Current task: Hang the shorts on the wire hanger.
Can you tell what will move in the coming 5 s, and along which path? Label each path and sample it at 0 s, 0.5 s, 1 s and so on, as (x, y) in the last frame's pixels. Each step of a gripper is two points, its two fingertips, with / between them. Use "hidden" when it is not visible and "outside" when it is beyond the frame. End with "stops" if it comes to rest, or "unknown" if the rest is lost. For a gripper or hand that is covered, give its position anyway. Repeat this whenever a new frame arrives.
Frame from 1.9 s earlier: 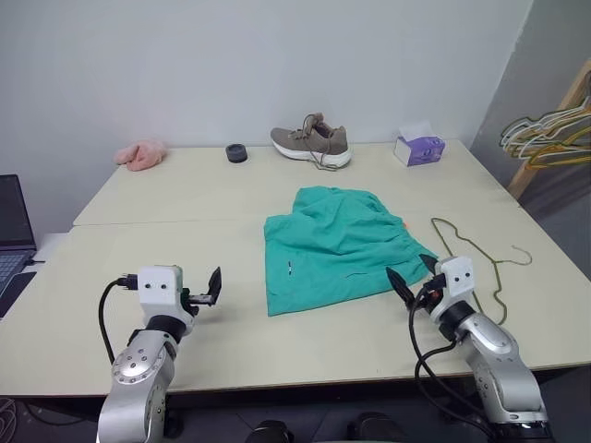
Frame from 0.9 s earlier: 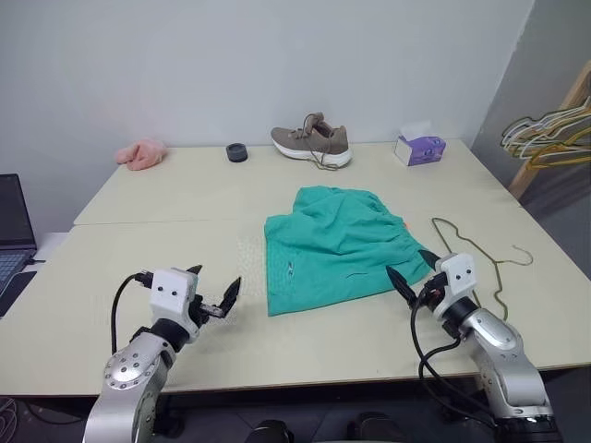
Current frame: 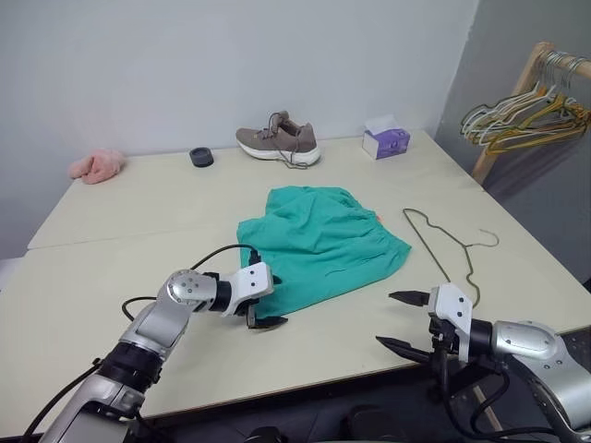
teal shorts: (317, 247) (307, 248) (297, 238) (292, 241) (286, 245) (280, 229) (249, 75) (249, 197) (263, 293) (266, 305) (274, 316)
olive green wire hanger: (450, 249) (436, 246) (430, 241) (435, 244) (439, 247) (441, 248) (429, 237) (423, 238) (448, 250) stops
left gripper: (283, 281)/(288, 319) (280, 286)/(283, 301) (260, 265)/(263, 272) (244, 247)/(246, 254) (227, 230)/(228, 236) (216, 187)/(216, 192) outside (177, 306)/(179, 311) (189, 374)/(192, 378) (198, 385)/(206, 401) (229, 320)/(240, 361)
right gripper: (388, 295)/(376, 337) (404, 269)/(390, 306) (388, 246)/(380, 282) (380, 234)/(376, 261) (373, 223)/(371, 239) (355, 191)/(355, 198) (324, 37)/(324, 44) (314, 203)/(316, 208) (356, 314)/(358, 319) (365, 328)/(372, 338) (361, 281)/(374, 325)

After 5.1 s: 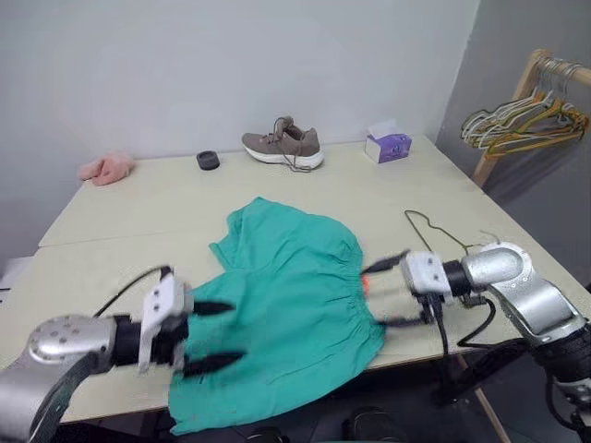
teal shorts: (275, 318) (264, 323) (246, 328) stops
olive green wire hanger: (452, 250) (435, 246) (410, 239) (412, 239) (411, 242) (408, 222) (336, 226) (298, 228) (295, 232) (298, 240) (308, 251)
left gripper: (235, 306)/(247, 353) (282, 257)/(293, 297) (291, 258)/(298, 300) (286, 269)/(295, 310) (289, 267)/(298, 309) (260, 247)/(278, 281) (250, 253)/(267, 276) (252, 267)/(265, 288) (257, 275)/(261, 282) (261, 281)/(263, 286) (265, 286)/(268, 291)
right gripper: (360, 272)/(374, 323) (440, 248)/(443, 257) (443, 263)/(445, 269) (429, 266)/(431, 270) (439, 265)/(440, 269) (440, 246)/(441, 251) (386, 227)/(387, 231) (353, 219)/(355, 222) (348, 225)/(351, 236) (349, 239)/(353, 259) (357, 262)/(359, 275)

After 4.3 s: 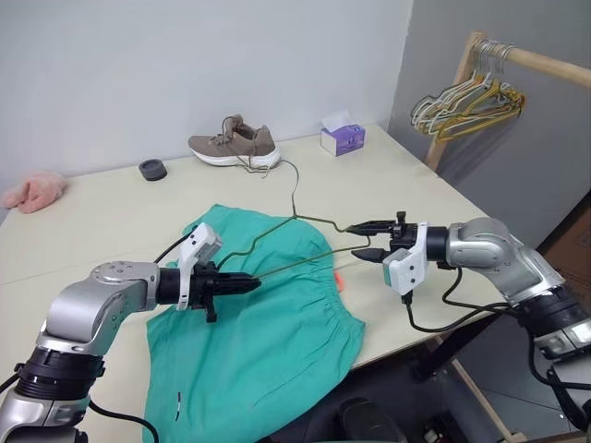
olive green wire hanger: (294, 235) (304, 247) (315, 258) (321, 269) (360, 275) (398, 281) (408, 286) (412, 283) (416, 279) (396, 271) (377, 274)
left gripper: (259, 279)/(261, 283) (264, 284)/(266, 289) (268, 289)/(271, 295) (272, 295)/(274, 301) (259, 276)/(267, 292) (247, 257)/(260, 282) (239, 250)/(255, 278) (234, 248)/(251, 276) (229, 246)/(248, 274) (233, 247)/(252, 275) (225, 242)/(245, 270)
right gripper: (345, 230)/(351, 252) (354, 253)/(357, 269) (362, 276)/(363, 286) (368, 296)/(368, 301) (401, 314)/(401, 319) (434, 332)/(434, 336) (441, 339)/(440, 344) (441, 334)/(440, 338) (441, 329)/(440, 332) (416, 319)/(416, 323) (403, 326)/(403, 329)

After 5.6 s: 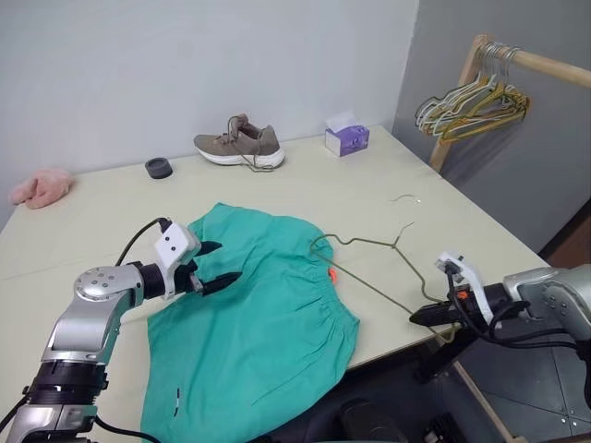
olive green wire hanger: (388, 269) (409, 281) (396, 275) (375, 275) (351, 269) (323, 248) (295, 243) (279, 257) (276, 258) (276, 258) (271, 251)
left gripper: (223, 245)/(243, 272) (233, 249)/(250, 280) (232, 248)/(250, 277) (225, 243)/(245, 272) (216, 237)/(238, 264) (208, 214)/(232, 241) (204, 202)/(227, 235) (226, 235)/(239, 272) (238, 265)/(242, 275) (239, 272)/(241, 276) (235, 269)/(237, 273)
right gripper: (409, 317)/(410, 321) (426, 332)/(426, 336) (415, 327)/(415, 331) (393, 324)/(393, 328) (368, 314)/(368, 317) (352, 287)/(352, 292) (340, 272)/(340, 277) (334, 272)/(334, 276) (330, 269)/(330, 275) (371, 264)/(372, 291) (381, 267)/(380, 301)

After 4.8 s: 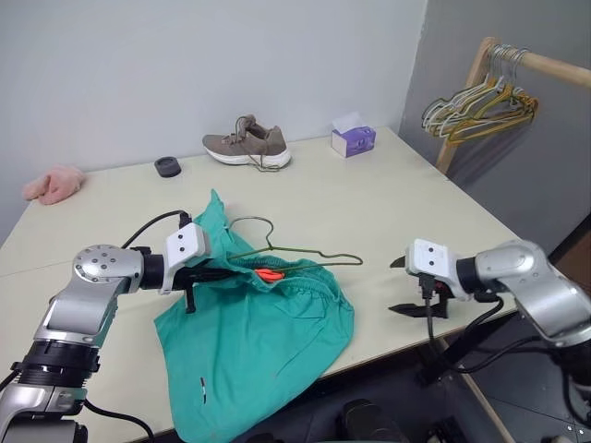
teal shorts: (249, 325) (253, 322) (256, 318) (256, 318) (254, 318) (255, 318) (255, 317) (254, 315) (249, 313) (243, 310) (244, 308)
olive green wire hanger: (274, 255) (266, 245) (258, 234) (244, 244) (240, 237) (243, 238) (241, 242) (234, 246) (218, 246) (211, 239) (216, 230)
left gripper: (236, 271)/(238, 275) (233, 266)/(235, 269) (230, 260)/(231, 263) (212, 269)/(213, 273) (209, 262)/(210, 266) (212, 264)/(213, 267) (212, 270)/(213, 273) (204, 273)/(205, 276) (186, 270)/(187, 272) (178, 263)/(179, 265) (183, 255)/(184, 258)
right gripper: (390, 267)/(388, 308) (368, 269)/(368, 291) (347, 270)/(347, 274) (356, 261)/(354, 267) (349, 260)/(340, 279) (336, 253)/(320, 281) (334, 248)/(327, 262) (332, 246)/(331, 250) (337, 244)/(336, 248) (339, 241)/(338, 245) (318, 243)/(316, 247)

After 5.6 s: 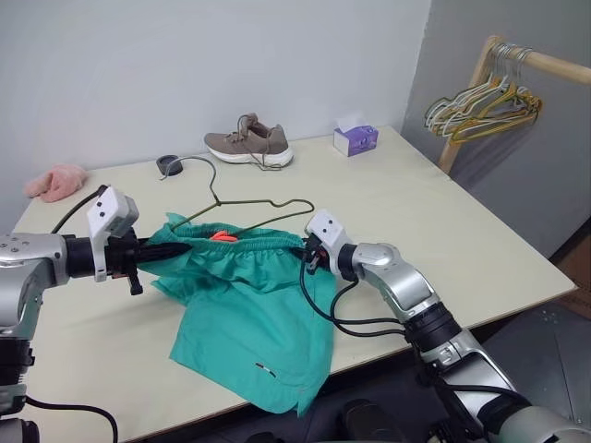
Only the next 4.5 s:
teal shorts: (245, 305) (247, 306) (249, 306) (252, 312) (255, 316) (254, 316) (253, 315) (251, 315) (262, 312) (252, 310)
olive green wire hanger: (222, 220) (223, 228) (224, 238) (225, 248) (227, 253) (228, 258) (228, 255) (228, 253) (232, 252) (212, 258)
left gripper: (190, 246)/(191, 248) (189, 254)/(190, 256) (187, 264)/(188, 267) (184, 265)/(185, 269) (180, 258)/(181, 262) (175, 249)/(175, 253) (173, 245)/(173, 249) (169, 247)/(170, 251) (177, 242)/(177, 246) (171, 244)/(171, 248)
right gripper: (293, 246)/(291, 250) (302, 243)/(300, 247) (314, 243)/(312, 247) (322, 257)/(321, 262) (327, 266)/(326, 273) (325, 277)/(324, 284) (322, 281)/(321, 286) (319, 284)/(318, 289) (330, 272)/(326, 281) (328, 261)/(326, 293)

